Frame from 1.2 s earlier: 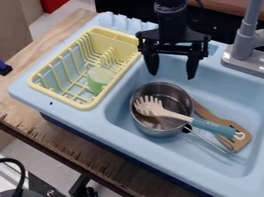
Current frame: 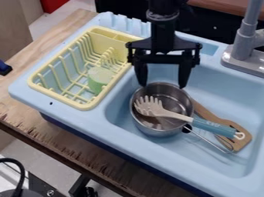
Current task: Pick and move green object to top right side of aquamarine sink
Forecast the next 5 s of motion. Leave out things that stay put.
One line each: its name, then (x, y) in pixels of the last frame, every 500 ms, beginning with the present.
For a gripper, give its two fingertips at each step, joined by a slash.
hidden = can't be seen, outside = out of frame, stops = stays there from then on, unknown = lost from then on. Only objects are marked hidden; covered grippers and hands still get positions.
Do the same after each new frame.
green plastic cup: (100, 81) (100, 81) (100, 81) (100, 81) (100, 81) (100, 81) (96, 83) (96, 83) (115, 82) (138, 81) (161, 79)
black robot gripper: (143, 86)/(181, 88) (121, 67)/(159, 68) (93, 54)/(131, 51) (85, 64)/(121, 60) (77, 75)/(112, 69) (72, 84)/(105, 76) (77, 92)/(110, 83) (83, 94)/(110, 85) (101, 91)/(128, 85) (122, 89)/(153, 85) (143, 86)/(177, 85)

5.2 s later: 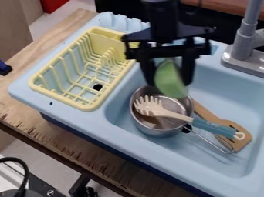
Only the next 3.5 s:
green plastic cup: (171, 79) (209, 90) (234, 93) (240, 99) (240, 109) (242, 115) (241, 114) (240, 111)
black robot gripper: (152, 86)/(186, 85) (190, 97)/(224, 95) (215, 99)/(249, 97) (221, 105)/(255, 104) (222, 114)/(254, 113) (224, 118)/(257, 117) (221, 112)/(262, 107) (217, 109)/(258, 101)

